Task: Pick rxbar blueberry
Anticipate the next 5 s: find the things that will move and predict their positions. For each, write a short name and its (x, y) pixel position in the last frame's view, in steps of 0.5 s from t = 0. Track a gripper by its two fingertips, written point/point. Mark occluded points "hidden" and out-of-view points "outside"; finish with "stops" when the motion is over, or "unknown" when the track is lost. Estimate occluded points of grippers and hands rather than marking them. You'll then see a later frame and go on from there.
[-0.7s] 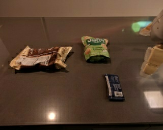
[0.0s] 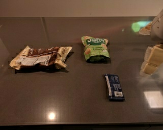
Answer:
robot gripper: (139, 33)/(143, 76) (133, 34)/(142, 76) (120, 40)/(139, 80) (106, 48)/(136, 85) (101, 56)/(138, 89) (98, 64)/(140, 91) (97, 71)/(141, 93) (96, 74)/(141, 94) (95, 76)/(140, 94) (96, 80)/(137, 94) (104, 86)/(124, 92)

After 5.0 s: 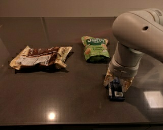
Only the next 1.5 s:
dark blue snack bar: (115, 87) (116, 84) (117, 76) (118, 66)
robot gripper: (104, 86)/(124, 92) (107, 84)/(123, 89) (109, 75)/(123, 82) (110, 63)/(124, 72)

